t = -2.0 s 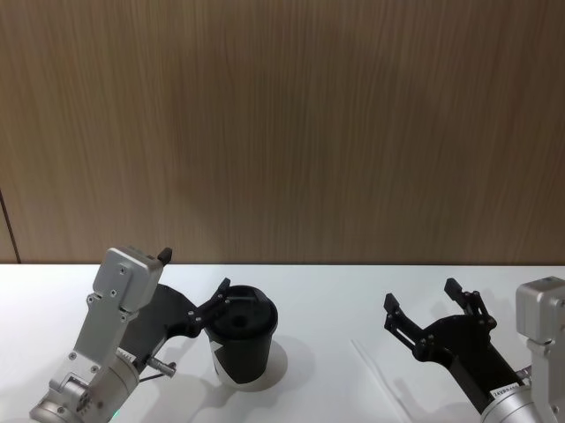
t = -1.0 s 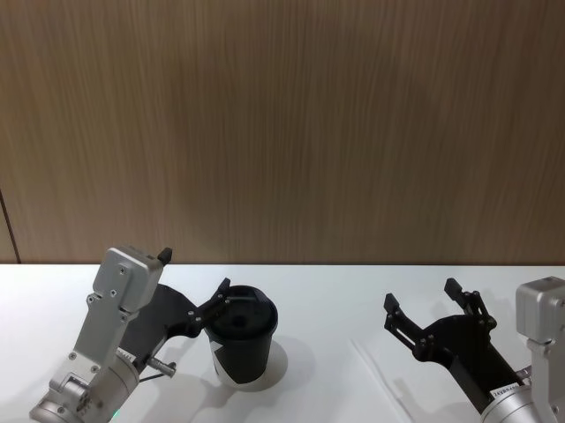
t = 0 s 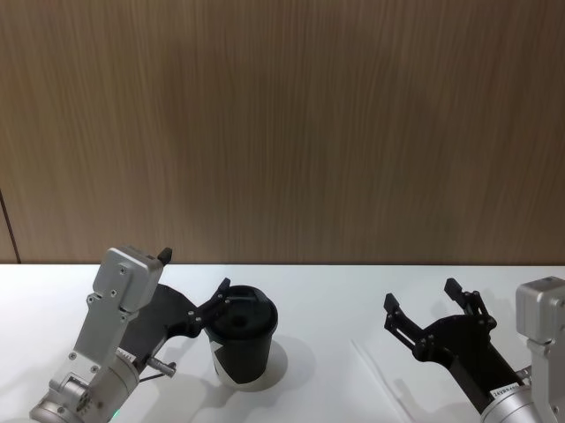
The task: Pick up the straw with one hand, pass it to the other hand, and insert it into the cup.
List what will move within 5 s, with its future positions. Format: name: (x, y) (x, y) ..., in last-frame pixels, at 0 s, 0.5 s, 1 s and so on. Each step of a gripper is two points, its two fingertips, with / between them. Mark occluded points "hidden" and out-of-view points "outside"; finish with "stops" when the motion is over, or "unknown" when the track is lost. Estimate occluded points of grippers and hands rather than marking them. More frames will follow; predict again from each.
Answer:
robot's right gripper: (391, 296)/(450, 281) (394, 297)/(453, 280) (403, 303)/(461, 283) (396, 318)/(450, 300) (381, 351)/(433, 335) (381, 383)/(434, 364) (378, 394)/(430, 372) (375, 399)/(426, 374) (382, 405)/(432, 379) (383, 412)/(433, 386) (383, 418)/(432, 392)

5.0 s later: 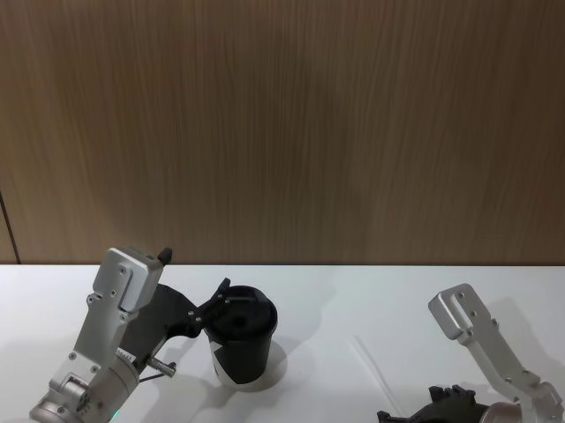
white straw: (382, 384) (382, 384) (382, 384) (382, 384) (382, 384) (381, 382) (403, 357) (409, 308) (398, 260) (384, 212) (369, 186)
robot's left gripper: (169, 250)/(225, 280) (169, 250)/(225, 280) (169, 250)/(225, 280) (169, 250)/(225, 280) (169, 250)/(225, 280) (169, 250)/(225, 280) (169, 250)/(225, 280) (169, 249)/(225, 280) (184, 235)/(239, 270) (202, 232)/(254, 269) (218, 234)/(264, 272)
robot's right gripper: (383, 418)/(432, 392) (386, 416)/(426, 394) (389, 414)/(424, 394) (401, 412)/(421, 400) (411, 409)/(414, 408) (409, 410)/(411, 409) (421, 384)/(423, 383) (435, 337)/(436, 336) (431, 283)/(433, 282) (411, 233)/(413, 232) (390, 217)/(392, 215)

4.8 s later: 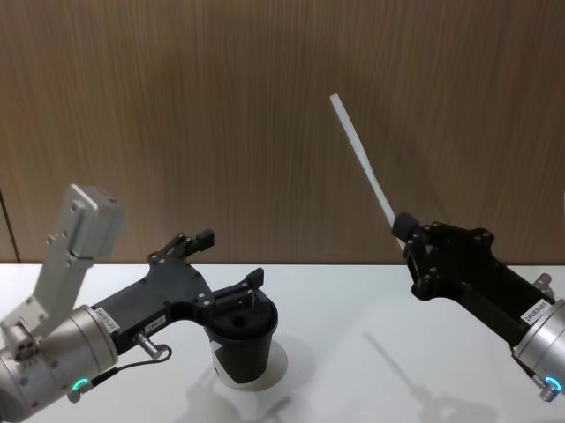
white straw: (375, 183) (359, 190) (344, 206) (331, 225) (313, 239) (294, 250) (285, 256) (284, 260) (282, 262) (275, 266) (269, 267)
robot's left gripper: (213, 232)/(260, 271) (225, 236)/(267, 275) (234, 237)/(272, 273) (246, 236)/(282, 268) (258, 234)/(293, 262) (268, 230)/(302, 256) (272, 229)/(306, 253) (278, 231)/(305, 249) (284, 236)/(294, 244) (280, 242)/(282, 244) (275, 244)/(277, 245)
robot's right gripper: (399, 218)/(400, 217) (380, 220)/(382, 219) (364, 240)/(366, 238) (351, 257)/(353, 256) (334, 268)/(335, 267) (316, 278)/(318, 277) (311, 285)/(312, 283) (309, 289)/(311, 287) (308, 290)/(310, 289) (299, 293)/(308, 284) (285, 303)/(313, 274)

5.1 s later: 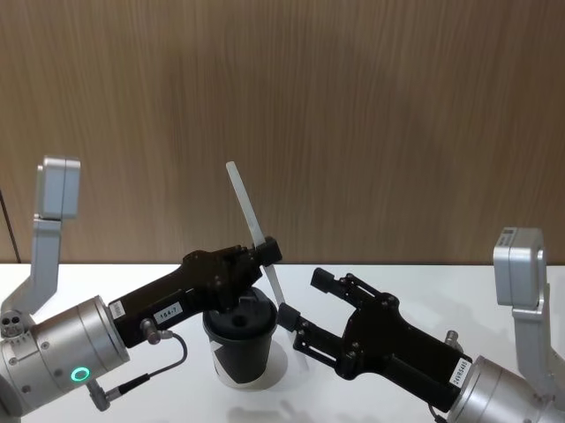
white straw: (268, 267) (251, 234) (233, 206) (225, 202) (220, 211) (215, 217) (224, 219) (230, 221) (231, 226) (232, 230) (234, 236)
robot's left gripper: (274, 242)/(276, 244) (257, 209)/(258, 210) (235, 177)/(237, 179) (234, 183)/(236, 185) (228, 195)/(230, 197) (224, 199)/(226, 201) (232, 201)/(235, 203) (238, 203)/(240, 205) (239, 207)/(241, 209) (240, 213)/(243, 215) (243, 219)/(245, 220)
robot's right gripper: (283, 306)/(315, 273) (280, 320)/(323, 276) (286, 328)/(329, 286) (290, 336)/(332, 295) (289, 342)/(332, 301) (287, 346)/(330, 306) (293, 349)/(336, 310) (303, 349)/(346, 310) (310, 346)/(352, 308) (310, 348)/(353, 309) (308, 354)/(351, 314)

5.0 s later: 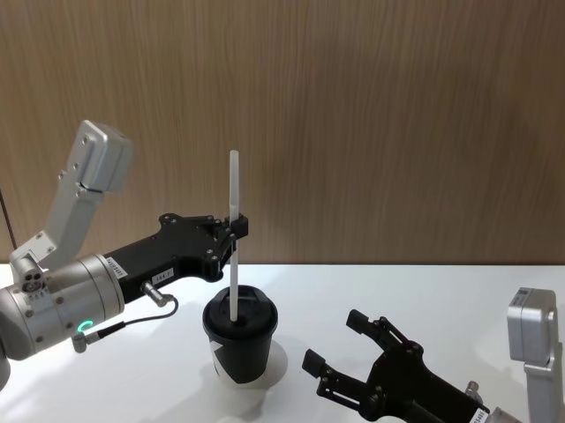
white straw: (234, 236) (235, 234) (235, 232) (238, 234) (239, 239) (245, 254) (255, 275) (265, 297) (267, 302) stops
black lidded cup: (241, 336) (241, 336) (241, 336) (241, 336) (241, 336) (244, 334) (249, 332) (253, 330) stops
robot's left gripper: (243, 219)/(245, 220) (244, 217)/(246, 219) (243, 214)/(245, 216) (247, 217)/(249, 218) (247, 221)/(249, 223) (256, 235)/(258, 237) (273, 258)/(276, 260) (274, 252)/(293, 266) (266, 233)/(305, 261) (261, 199)/(306, 231) (253, 182)/(299, 213)
robot's right gripper: (308, 354)/(351, 314) (308, 356)/(351, 316) (307, 356)/(350, 316) (308, 355)/(351, 316) (309, 355)/(352, 317) (310, 359)/(352, 320) (308, 361)/(351, 323) (309, 362)/(351, 323) (308, 360)/(350, 321) (302, 360)/(344, 320) (297, 363)/(338, 322)

